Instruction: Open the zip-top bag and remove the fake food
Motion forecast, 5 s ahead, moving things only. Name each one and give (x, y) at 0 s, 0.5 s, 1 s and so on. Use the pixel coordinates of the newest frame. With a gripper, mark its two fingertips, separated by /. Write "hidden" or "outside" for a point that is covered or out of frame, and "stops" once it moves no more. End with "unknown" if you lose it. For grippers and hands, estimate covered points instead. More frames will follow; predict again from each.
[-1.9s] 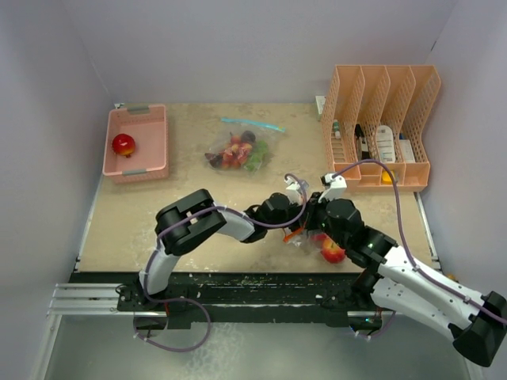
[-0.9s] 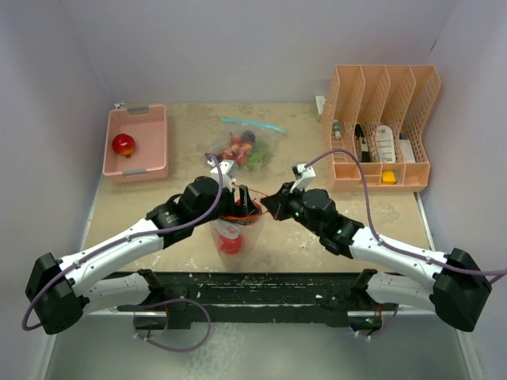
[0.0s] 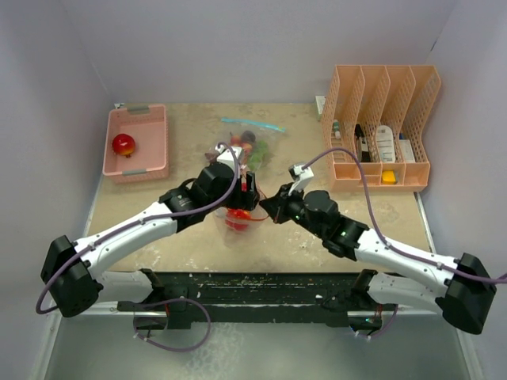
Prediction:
clear bag with orange zipper: (240, 215) (245, 212) (250, 209) (255, 206) (255, 208) (269, 198) (283, 210) (282, 211) (280, 212) stops
red fake apple: (243, 189) (209, 177) (175, 164) (146, 153) (150, 156) (139, 155) stops
red-orange fake fruit: (238, 218) (238, 217) (238, 216) (238, 215) (235, 216) (264, 215) (307, 222) (297, 217) (285, 212) (282, 214) (274, 212)
red fake pomegranate: (237, 222) (239, 212) (241, 202) (243, 193) (242, 193) (259, 196) hidden hidden (309, 190) (306, 191) (303, 189)
robot's left gripper: (238, 192)/(259, 196) (234, 174)/(257, 181) (170, 142)/(195, 138) (135, 156)/(153, 143) (137, 156)/(157, 140) (177, 135)/(202, 127) (194, 158)/(216, 154) (213, 195)/(228, 192) (243, 221)/(257, 220) (250, 217)/(259, 216) (253, 217)/(267, 218)
robot's right gripper: (260, 201)/(260, 201) (254, 207)/(254, 207) (274, 204)/(274, 204) (276, 204)/(276, 204) (274, 209)/(274, 209) (291, 186)/(291, 186) (274, 189)/(274, 189) (271, 185)/(291, 181) (290, 201)/(306, 200) (294, 207)/(294, 207) (288, 211)/(288, 211)

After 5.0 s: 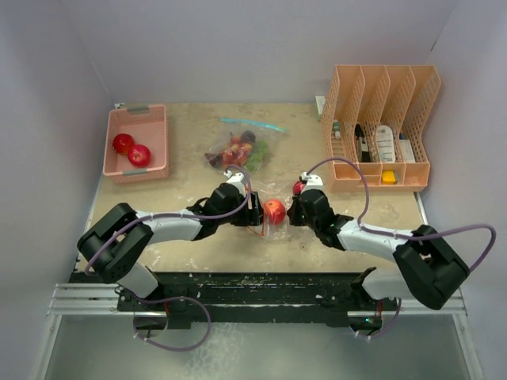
red-orange fake fruit: (273, 211) (269, 214) (264, 220) (255, 212) (209, 178) hidden hidden hidden (151, 162) stops
red fake pomegranate: (303, 189) (300, 191) (292, 189) stops
robot's left gripper: (253, 216)/(268, 217) (255, 212)/(274, 215) (257, 215)/(275, 219) (256, 216)/(271, 219) (199, 178)/(220, 177) (138, 159)/(155, 147) (133, 156)/(150, 139) (138, 144)/(157, 127) (212, 203)/(220, 200) (233, 222)/(237, 221) (246, 224)/(250, 223)
robot's right gripper: (288, 212)/(288, 212) (286, 208)/(286, 208) (278, 214)/(278, 214) (277, 212)/(277, 212) (282, 210)/(282, 210) (281, 208)/(281, 208) (280, 211)/(280, 211) (282, 212)/(282, 212) (282, 196)/(299, 195) (298, 190)/(312, 191) (302, 200)/(302, 200)

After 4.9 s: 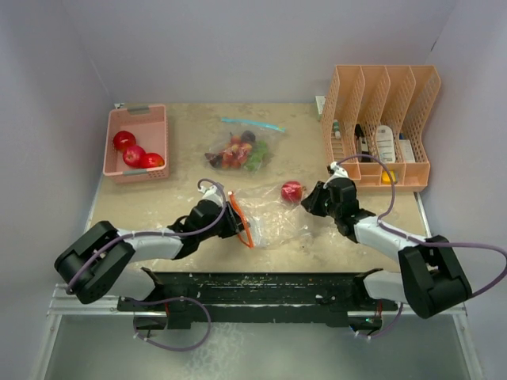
red fake pomegranate: (292, 192) (275, 195) (257, 198) (256, 196) (258, 194) (258, 193) (230, 176) (182, 145) (158, 131) (156, 134) (156, 140)
robot's left gripper: (245, 225)/(249, 224) (246, 224)/(252, 222) (245, 213)/(259, 210) (238, 207)/(260, 206) (246, 190)/(268, 193) (252, 194)/(271, 198) (230, 179)/(249, 183) (165, 149)/(183, 140) (147, 131)/(161, 118) (140, 124)/(158, 106) (164, 155)/(182, 140)
robot's right gripper: (302, 201)/(304, 202) (305, 188)/(305, 188) (303, 203)/(304, 203) (299, 204)/(308, 204) (298, 203)/(306, 203) (297, 203)/(305, 203) (299, 206)/(304, 206) (298, 205)/(303, 205) (291, 209)/(296, 209) (295, 203)/(300, 203) (301, 205)/(301, 205)

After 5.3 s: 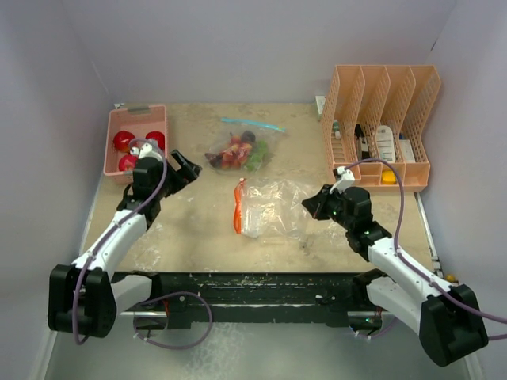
clear bag with orange zipper: (272, 208) (269, 207) (280, 204) (298, 193) (301, 176) (291, 165) (287, 156) (291, 162) (294, 178) (289, 184) (280, 159)
blue-zipper bag of fake food: (243, 146) (243, 146) (243, 146) (243, 146) (243, 145) (244, 145) (243, 144) (245, 146) (239, 154) (227, 180) (227, 200)
robot's left gripper: (180, 179)/(200, 167) (230, 205)/(249, 203) (256, 218)/(262, 218) (277, 202)/(277, 202) (267, 170)/(286, 171) (248, 161)/(270, 164) (226, 160)/(251, 162) (232, 150)/(246, 151) (227, 172)/(227, 172) (216, 197)/(216, 197) (219, 219)/(219, 219)
robot's right gripper: (303, 201)/(303, 201) (301, 199)/(301, 199) (310, 196)/(310, 196) (317, 196)/(329, 198) (319, 197)/(320, 197) (303, 194)/(303, 194) (293, 166)/(293, 166) (309, 188)/(309, 188) (315, 193)/(315, 193) (284, 202)/(284, 202) (268, 169)/(268, 169)

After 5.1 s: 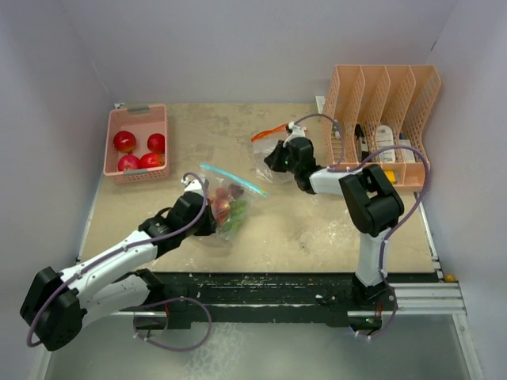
blue-zipper bag of fake food: (227, 203) (228, 205) (228, 205) (230, 204) (235, 203) (240, 194) (243, 183) (244, 189) (247, 195) (248, 199) (249, 202)
robot's left gripper: (217, 223)/(217, 223) (198, 233)/(218, 230) (201, 231)/(221, 228) (202, 229)/(222, 227) (204, 227)/(225, 224) (200, 185)/(226, 185) (215, 168)/(239, 182) (252, 155)/(266, 183) (262, 162)/(265, 181) (268, 179)/(265, 200) (268, 192)/(268, 192)
robot's right gripper: (266, 159)/(266, 159) (257, 188)/(268, 187) (258, 197)/(267, 196) (260, 205)/(262, 205) (267, 204)/(267, 204) (273, 167)/(273, 167) (266, 174)/(266, 174) (268, 184)/(268, 184) (270, 189)/(270, 189) (269, 193)/(269, 193) (267, 196)/(270, 191)

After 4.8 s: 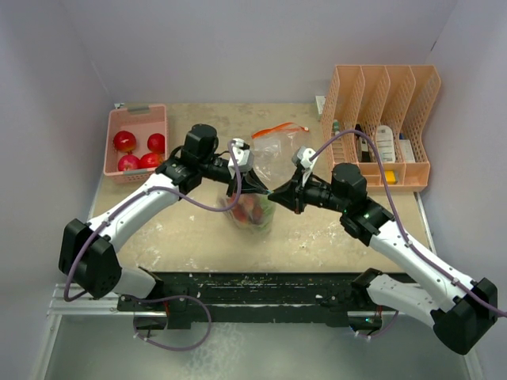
robot's left gripper: (268, 191)/(268, 191) (269, 189)/(269, 189) (269, 188)/(269, 188) (272, 178)/(270, 192) (278, 183)/(276, 193) (278, 191)/(278, 191) (273, 188)/(273, 188) (264, 186)/(264, 186) (268, 177)/(268, 177) (264, 168)/(264, 168) (263, 166)/(263, 166)
robot's right gripper: (269, 194)/(269, 194) (268, 194)/(273, 187) (271, 196)/(271, 196) (271, 196)/(271, 196) (270, 195)/(270, 195) (272, 194)/(272, 194) (277, 190)/(277, 190) (279, 179)/(290, 170) (275, 165)/(288, 166) (270, 155)/(279, 158) (260, 159)/(265, 161)

